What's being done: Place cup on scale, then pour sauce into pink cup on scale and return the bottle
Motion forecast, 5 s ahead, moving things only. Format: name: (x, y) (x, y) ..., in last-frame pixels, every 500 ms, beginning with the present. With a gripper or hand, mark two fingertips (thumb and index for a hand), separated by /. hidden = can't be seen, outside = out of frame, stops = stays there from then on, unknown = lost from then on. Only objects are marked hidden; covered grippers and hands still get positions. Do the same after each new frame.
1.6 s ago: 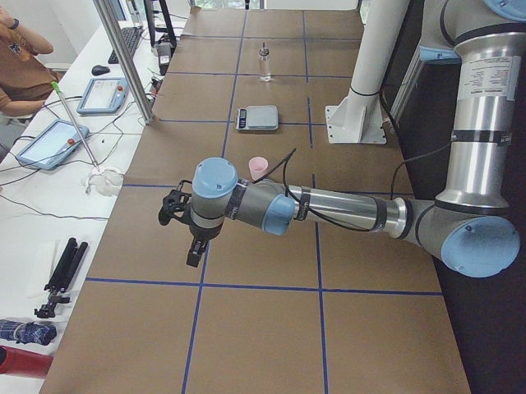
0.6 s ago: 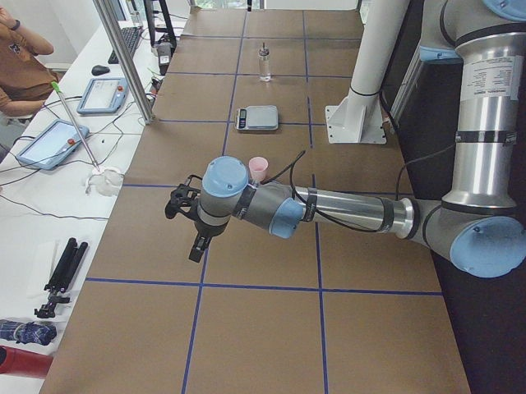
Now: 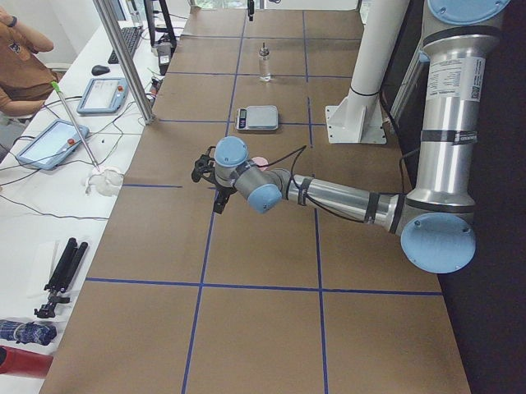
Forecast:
pink cup: (258, 168) (258, 168) (258, 168) (258, 163) (257, 154) (257, 143) (257, 127) (258, 111) (260, 104) stops
person's hand with wristwatch: (1, 11)/(0, 7) (1, 8)/(1, 4) (1, 6)/(1, 1) (4, 4)/(3, 0) (7, 3)/(5, 0) (10, 2)/(6, 0) outside outside outside outside outside
robot's left gripper: (221, 209)/(231, 187) (244, 181)/(247, 161) (254, 179)/(256, 160) (258, 183)/(260, 165) (260, 172)/(260, 170) (260, 134)/(260, 134) (259, 116)/(259, 115) (259, 107)/(259, 106) (262, 107)/(262, 107) stops

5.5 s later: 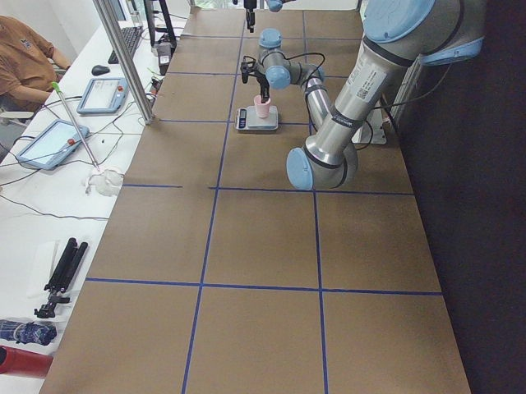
robot's left gripper: (263, 103)/(262, 95) (249, 98)/(249, 90) (241, 100)/(240, 92) (239, 103)/(238, 95) (239, 104)/(238, 96) (237, 111)/(237, 103) stops
robot's right gripper: (253, 34)/(251, 31) (264, 51)/(260, 48) (277, 58)/(272, 55) (280, 66)/(275, 60) (277, 66)/(273, 59) (274, 68)/(271, 60) (271, 69)/(269, 61) (270, 70)/(268, 62) (270, 72)/(267, 64) (266, 74)/(265, 65) (264, 74)/(263, 65)

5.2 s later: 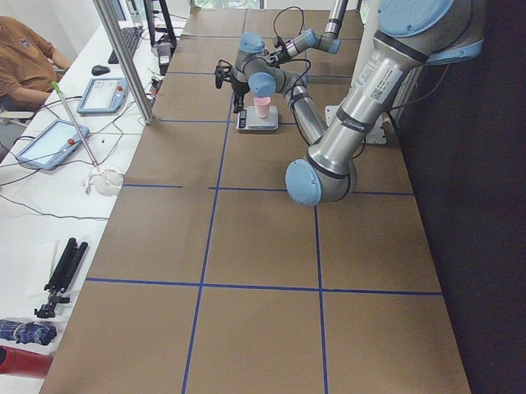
robot's left gripper: (236, 113)/(236, 105) (236, 114)/(236, 106) (236, 114)/(236, 106) (237, 112)/(237, 104) (234, 112)/(235, 104) (228, 116)/(229, 107) (223, 120)/(225, 112) (221, 125)/(223, 117) stops
robot's right gripper: (263, 74)/(262, 65) (262, 76)/(261, 67) (260, 75)/(260, 68) (257, 68)/(257, 61) (254, 71)/(254, 62) (250, 78)/(249, 67) (250, 80)/(248, 67) (251, 80)/(248, 67) (253, 81)/(249, 68) (251, 77)/(248, 66) (251, 74)/(247, 63)

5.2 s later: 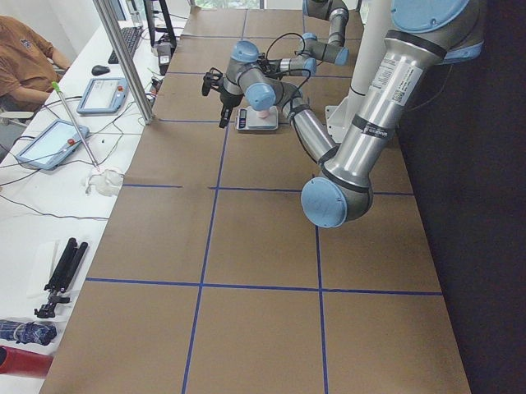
clear glass sauce bottle: hidden hidden hidden hidden hidden hidden hidden hidden (264, 71) (263, 69) (264, 59)
robot's right gripper: (251, 74)/(247, 63) (251, 73)/(247, 63) (250, 71)/(246, 62) (249, 69)/(246, 61) (249, 69)/(245, 60) (249, 68)/(245, 59) (249, 65)/(245, 55) (251, 70)/(248, 58) (255, 79)/(254, 66) (257, 80)/(257, 69) (257, 70)/(259, 63)

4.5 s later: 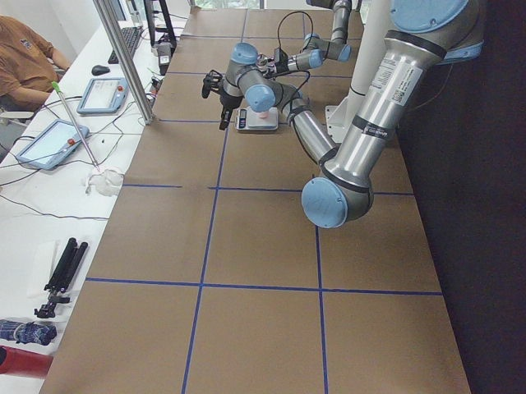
clear glass sauce bottle: (263, 70) (264, 60) stops
robot's right gripper: (257, 80)/(257, 69) (257, 71)/(259, 63) (258, 66)/(260, 59) (259, 70)/(261, 63) (260, 71)/(262, 65) (260, 73)/(262, 66) (261, 73)/(262, 67) (261, 73)/(263, 67) (262, 75)/(265, 66) (264, 75)/(267, 66) (270, 75)/(272, 66)

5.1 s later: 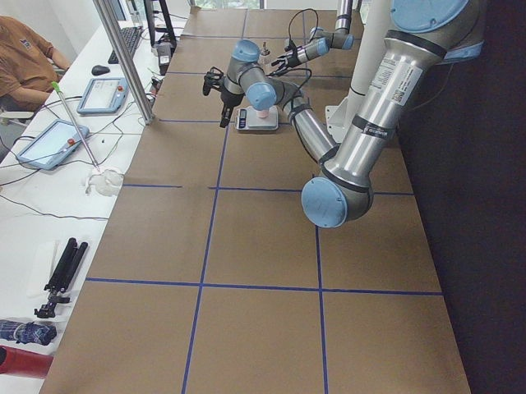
robot's left gripper: (223, 127)/(225, 119) (223, 127)/(224, 119) (222, 129)/(225, 121) (223, 135)/(226, 127) (223, 152)/(227, 144) (204, 172)/(209, 162) (186, 227)/(193, 214) (200, 263)/(209, 238) (195, 265)/(207, 239) (188, 254)/(198, 227) (200, 278)/(205, 248)
robot's right gripper: (271, 75)/(272, 65) (277, 70)/(278, 60) (283, 65)/(283, 55) (281, 58)/(279, 48) (270, 44)/(268, 35) (249, 19)/(247, 11) (247, 1)/outside outside outside (255, 4)/outside (258, 8)/(254, 2)

